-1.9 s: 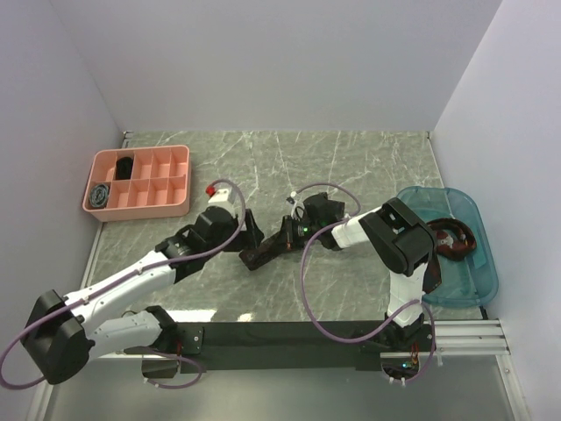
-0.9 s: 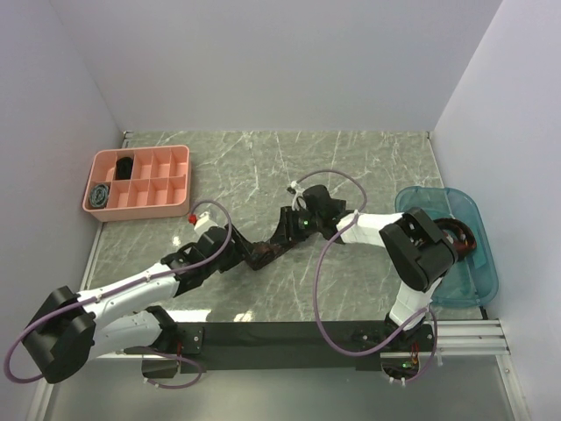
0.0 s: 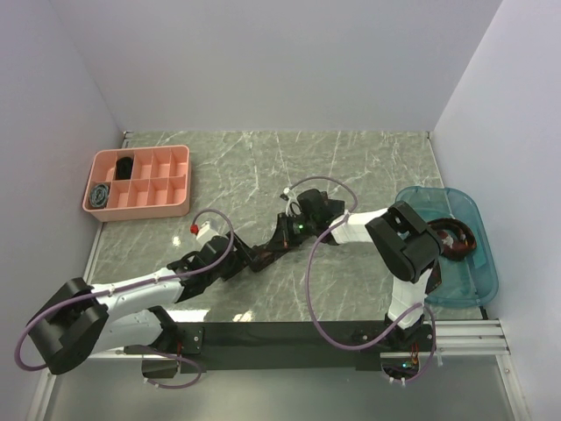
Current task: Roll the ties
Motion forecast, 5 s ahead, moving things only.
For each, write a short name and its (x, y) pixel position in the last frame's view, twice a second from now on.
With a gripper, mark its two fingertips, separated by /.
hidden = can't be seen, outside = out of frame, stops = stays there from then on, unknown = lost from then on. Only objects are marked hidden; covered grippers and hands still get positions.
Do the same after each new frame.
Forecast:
dark brown patterned tie: (291, 235) (288, 238) (288, 239) (288, 237) (281, 239) (275, 242) (270, 245) (269, 248) (274, 253) (277, 255) (280, 256)
robot's left gripper: (240, 264)/(256, 253) (245, 264)/(257, 255) (251, 259)/(253, 257) (246, 252)/(249, 250) (235, 251)/(238, 250) (230, 246)/(234, 246) (230, 246)/(233, 246) (232, 247)/(235, 248) (243, 251)/(247, 252) (245, 252)/(248, 252) (248, 252)/(258, 254)
robot's right gripper: (267, 250)/(267, 250) (265, 252)/(265, 252) (264, 252)/(265, 252) (268, 240)/(272, 240) (264, 245)/(267, 245) (252, 243)/(254, 243) (236, 252)/(237, 252) (239, 255)/(240, 255) (249, 256)/(249, 256) (264, 252)/(264, 252) (265, 251)/(265, 252)

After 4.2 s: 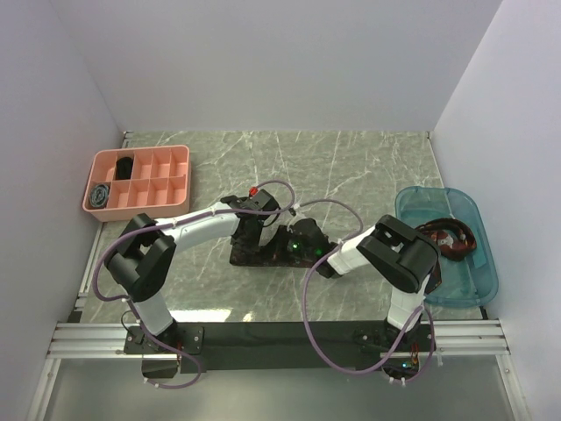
dark brown patterned tie: (276, 255) (279, 256) (281, 256) (283, 256) (284, 257) (285, 258) (286, 259) (288, 260) (292, 264) (298, 274) (300, 278)
robot's left gripper: (244, 251)/(248, 252) (247, 252)/(251, 253) (248, 251)/(266, 255) (245, 254)/(269, 259) (248, 254)/(269, 258) (250, 256)/(270, 261) (251, 259)/(271, 265) (255, 259)/(274, 266) (259, 258)/(278, 265) (253, 245)/(277, 245) (244, 284)/(262, 268)
robot's right gripper: (258, 252)/(259, 252) (265, 251)/(265, 251) (266, 253)/(266, 253) (265, 247)/(272, 250) (263, 246)/(266, 247) (259, 247)/(266, 249) (259, 249)/(266, 251) (254, 247)/(260, 247) (259, 251)/(261, 251) (270, 262)/(270, 262) (270, 263)/(270, 263)

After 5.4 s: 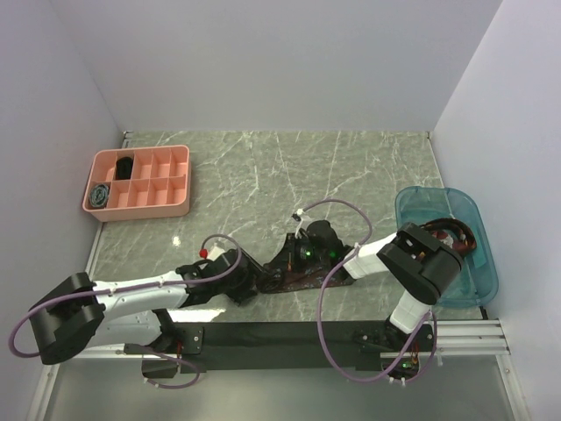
dark brown patterned tie: (301, 279) (304, 278) (305, 275) (300, 274) (300, 263) (299, 254) (296, 256) (294, 259) (294, 259) (293, 258) (289, 249)
robot's left gripper: (256, 292)/(270, 273) (262, 291)/(270, 278) (263, 288)/(269, 279) (263, 285)/(270, 276) (259, 278)/(266, 269) (259, 272)/(268, 263) (259, 273)/(269, 263) (252, 273)/(267, 258) (255, 268)/(266, 257) (264, 261)/(265, 259) (256, 255)/(258, 253)
robot's right gripper: (270, 263)/(270, 263) (271, 263)/(271, 263) (275, 253)/(281, 252) (303, 263)/(308, 265) (297, 249)/(302, 251) (282, 238)/(292, 239) (273, 258)/(276, 258) (276, 260)/(276, 260) (277, 261)/(277, 261) (279, 259)/(282, 260) (299, 256)/(300, 257)

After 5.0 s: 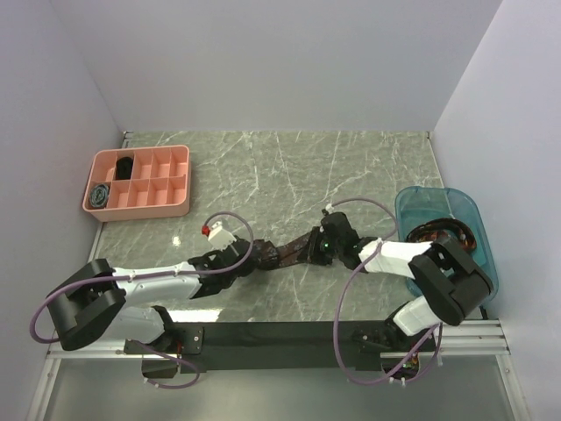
dark brown patterned tie: (289, 252) (286, 241) (286, 246) (281, 248) (275, 251) (272, 253) (271, 254) (270, 256) (269, 257) (268, 259) (267, 263)
robot's left gripper: (256, 255)/(259, 254) (248, 239)/(251, 238) (245, 245)/(248, 244) (244, 252)/(247, 251) (237, 258)/(239, 257) (236, 260)/(239, 257) (232, 264)/(234, 261) (231, 260)/(235, 257) stops
robot's right gripper: (299, 258)/(301, 258) (287, 240)/(290, 240) (266, 237)/(270, 237) (259, 236)/(266, 234) (257, 246)/(260, 246) (251, 252)/(252, 251) (257, 260)/(259, 260) (260, 252)/(264, 251) (252, 246)/(257, 246) (243, 256)/(246, 256) (240, 260)/(240, 260)

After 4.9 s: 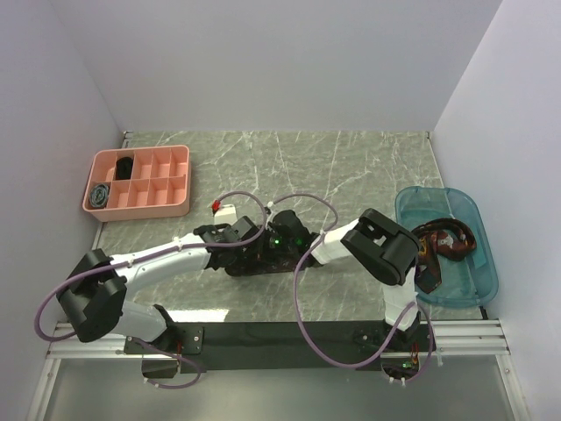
dark brown patterned tie: (266, 263) (273, 266) (273, 255) (271, 240) (266, 243) (261, 245) (261, 245) (260, 245) (261, 246) (265, 246) (267, 248)
robot's left gripper: (229, 257)/(234, 257) (236, 259)/(241, 258) (239, 255)/(244, 254) (236, 235)/(241, 234) (231, 238)/(236, 238) (226, 240)/(231, 239) (227, 240)/(232, 239) (230, 240)/(235, 239) (235, 242)/(240, 241) (242, 242)/(247, 242) (245, 242)/(254, 242)
robot's right gripper: (240, 260)/(240, 260) (258, 261)/(263, 262) (279, 258)/(283, 260) (277, 231)/(281, 232) (248, 235)/(250, 235) (249, 242)/(251, 243) (242, 241)/(243, 241) (237, 244)/(237, 244) (239, 246)/(239, 246) (255, 237)/(257, 238) (256, 236)/(262, 238)

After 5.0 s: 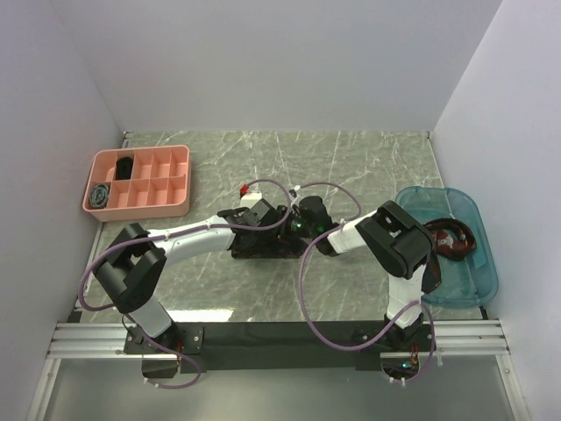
robot's left gripper: (245, 242)/(255, 242) (246, 243)/(268, 244) (246, 245)/(272, 246) (252, 244)/(278, 248) (254, 243)/(279, 247) (238, 230)/(263, 224) (234, 244)/(256, 237) (235, 249)/(251, 243) (236, 250)/(249, 242) (241, 248)/(246, 245) (238, 246)/(239, 245)

